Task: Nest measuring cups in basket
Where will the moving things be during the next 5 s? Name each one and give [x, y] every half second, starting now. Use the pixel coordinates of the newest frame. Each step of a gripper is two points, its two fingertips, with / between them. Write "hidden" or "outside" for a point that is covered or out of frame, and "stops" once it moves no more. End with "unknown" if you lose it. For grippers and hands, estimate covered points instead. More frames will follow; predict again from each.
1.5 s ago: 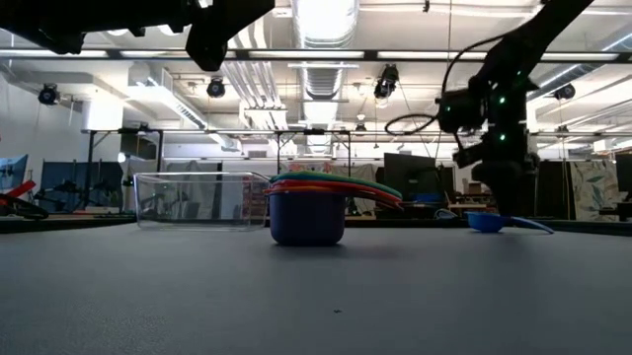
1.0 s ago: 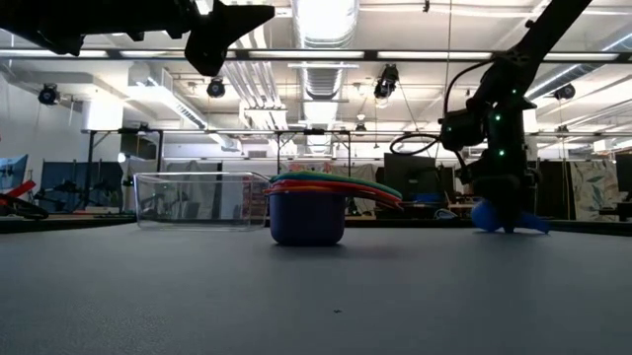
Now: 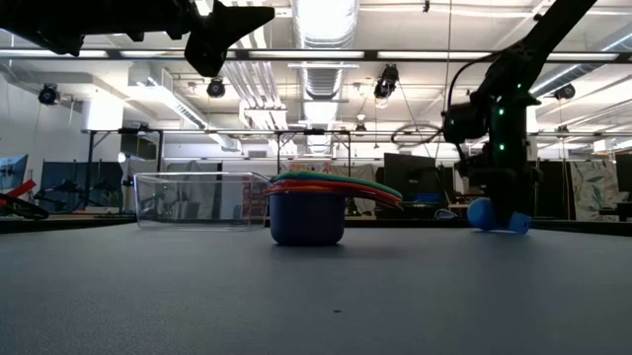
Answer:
blue measuring cup: [496, 216] [491, 218] [486, 221] [471, 204] [444, 164] [392, 100] [338, 107] [325, 161] [324, 184] stops
robot's left gripper: [271, 11]/outside [271, 11]/outside [271, 11]/outside [271, 11]/outside [271, 12]/outside outside outside outside outside stops
robot's right gripper: [504, 229]/[512, 225] [502, 230]/[512, 226] [500, 229]/[507, 228] [494, 221]/[499, 220] [466, 176]/[470, 179] [404, 101]/[406, 110] [362, 131]/[364, 138] [353, 158]/[355, 162] [351, 150]/[353, 154] [349, 148]/[355, 156] [349, 179]/[355, 188]

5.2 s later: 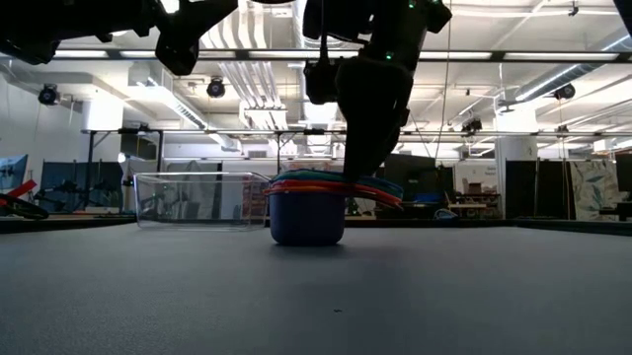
blue measuring cup: [324, 184] [323, 181] [320, 179] [315, 180] [310, 182] [304, 182] [296, 182] [291, 182] [289, 180] [292, 180] [300, 182]
stack of colourful measuring cups: [319, 207] [318, 203] [315, 202] [310, 204] [304, 206] [298, 207] [291, 207] [286, 206] [285, 205] [287, 203] [293, 201]
robot's left gripper: [235, 1]/outside [235, 3]/outside [235, 4]/outside [235, 5]/outside [241, 13]/outside outside outside outside outside outside outside
robot's right gripper: [349, 186]/[355, 194] [350, 215]/[355, 216] [351, 179]/[354, 187] [355, 172]/[342, 176] [345, 157]/[334, 179] [350, 193]/[338, 209] [343, 187]/[340, 208] [322, 189]/[331, 197] [326, 228]/[332, 222] [328, 210]/[329, 208] [332, 207]/[333, 204]

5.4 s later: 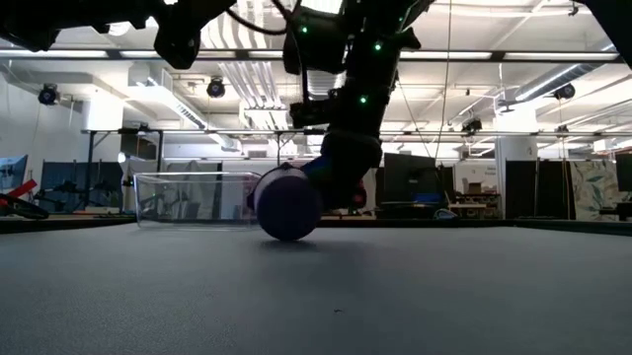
blue measuring cup: [306, 183] [325, 184] [344, 185] [351, 191] [355, 192] stops
stack of colourful measuring cups: [298, 199] [320, 198] [342, 197] [349, 205] [353, 207] stops
robot's left gripper: outside outside outside [235, 3]/outside stops
robot's right gripper: [339, 205]/[339, 203] [342, 191]/[342, 189] [371, 184]/[371, 182] [380, 210]/[380, 200] [397, 221]/[395, 205] [404, 211]/[402, 189] [451, 129]/[451, 132] outside outside outside outside

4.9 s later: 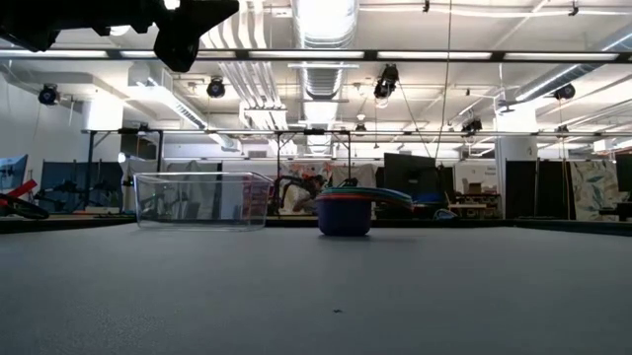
yellow measuring cup: hidden hidden [557, 162] [421, 135] [377, 138] [366, 152] [364, 168] [363, 183] [359, 193] stops
robot's left gripper: [236, 4]/outside [236, 5]/outside [237, 8]/outside [237, 8]/outside [237, 8]/outside [238, 15]/outside [238, 17]/outside stops
robot's right gripper: outside outside outside [428, 132]/[428, 132] [389, 138]/[389, 138] [377, 154]/[377, 154] [375, 164]/[375, 164] [375, 171]/[375, 165] [371, 147]/[375, 142] [375, 146]/[383, 151] [377, 174]/[386, 178]

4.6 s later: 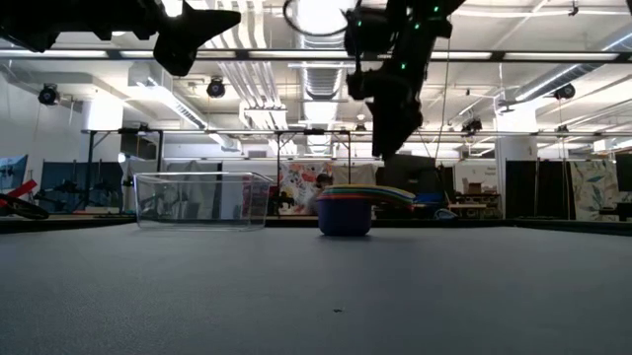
robot's right gripper: [376, 158]/[384, 162] [376, 176]/[385, 181] [375, 175]/[386, 186] [374, 172]/[386, 185] [378, 183]/[387, 192] [371, 181]/[379, 189] [375, 183]/[384, 193] [383, 190]/[393, 202] [372, 183]/[384, 195] [373, 190]/[385, 192] [372, 195]/[384, 198]

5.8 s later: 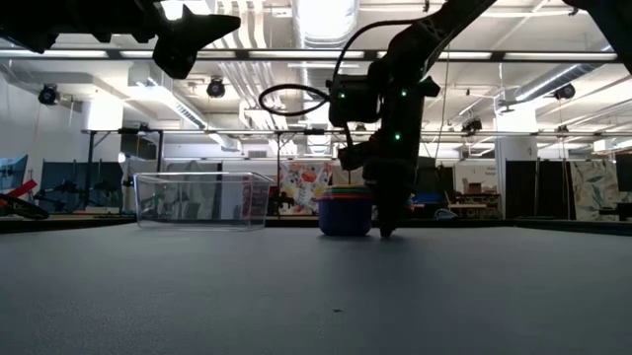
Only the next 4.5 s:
blue measuring cup: [355, 196] [355, 196] [354, 196] [348, 194] [320, 160] [287, 117] [256, 138] [243, 152] [242, 163] [238, 182]
stack of colourful measuring cups: [354, 211] [354, 211] [353, 211] [346, 209] [317, 172] [283, 126] [252, 148] [241, 162] [241, 173] [235, 191]
yellow measuring cup: [359, 193] [359, 193] [357, 192] [351, 190] [323, 155] [290, 112] [258, 134] [244, 148] [243, 159] [240, 177]
robot's left gripper: [238, 22]/outside [238, 23]/outside [238, 23]/outside [238, 22]/outside [238, 33]/[226, 3] outside [205, 5]/outside [174, 21]/outside [176, 27]/[167, 2] [180, 35]/[172, 10]
robot's right gripper: [386, 240]/[392, 232] [385, 227]/[389, 221] [391, 226]/[392, 224] [388, 225]/[389, 222] [336, 179]/[338, 178] [306, 139]/[310, 140] [265, 153]/[269, 153] [263, 158]/[267, 158] [264, 175]/[267, 175] [263, 179]/[266, 179]

